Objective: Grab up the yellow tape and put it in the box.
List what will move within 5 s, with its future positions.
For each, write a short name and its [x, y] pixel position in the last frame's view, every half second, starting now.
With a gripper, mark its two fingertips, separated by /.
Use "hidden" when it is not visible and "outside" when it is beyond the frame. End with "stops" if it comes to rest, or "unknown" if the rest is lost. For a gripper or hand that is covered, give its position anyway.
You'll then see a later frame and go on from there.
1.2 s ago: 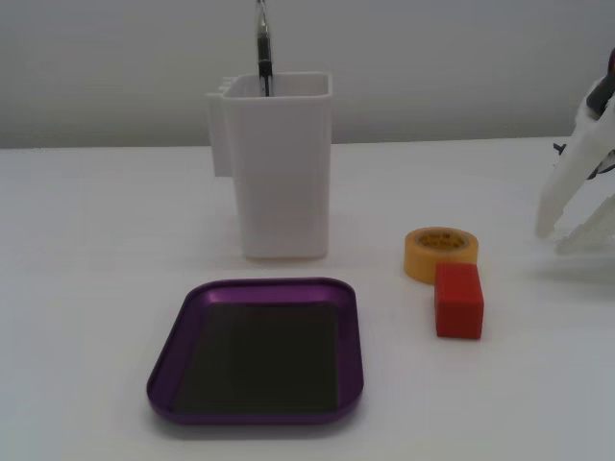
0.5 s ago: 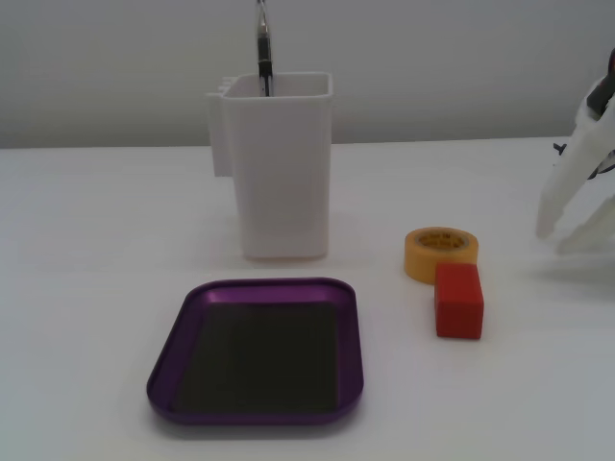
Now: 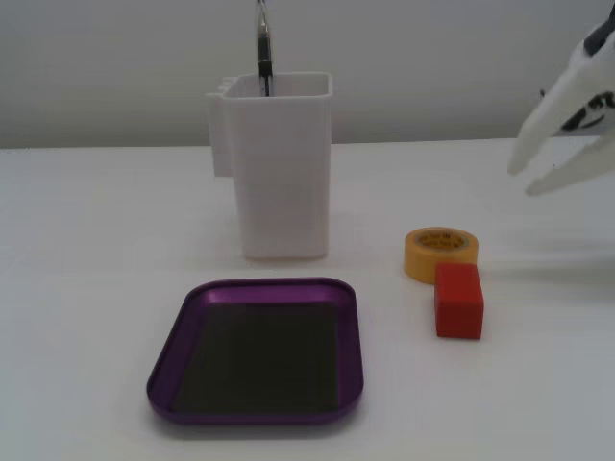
yellow tape roll: [441, 255] [441, 255] [441, 255] [451, 254] [469, 253] [486, 253] [460, 198] [403, 143] [300, 284] [261, 313] [261, 313]
white robot gripper: [512, 173]/[529, 192] [478, 183]/[537, 202] [447, 225]/[529, 245] [452, 233]/[519, 254] [476, 246]/[523, 264] [501, 259]/[527, 274] [471, 208]/[496, 232] [411, 154]/[438, 192] [313, 291]/[342, 314] [278, 306]/[309, 316] [282, 225]/[356, 241]

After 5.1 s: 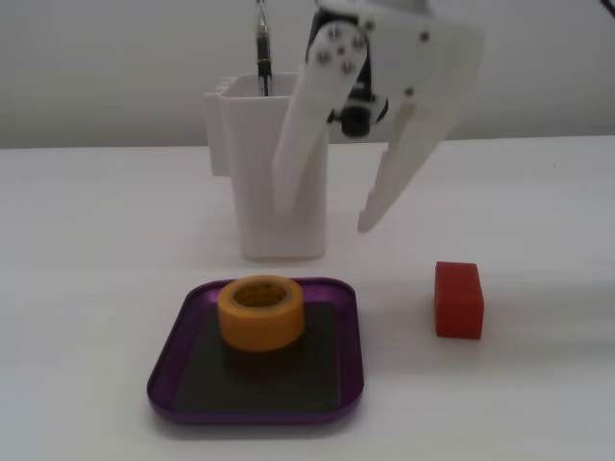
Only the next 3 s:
white robot gripper: [283, 214]/[362, 230] outside [505, 196]/[564, 228] [536, 241]/[561, 262] [545, 244]/[560, 260] stops

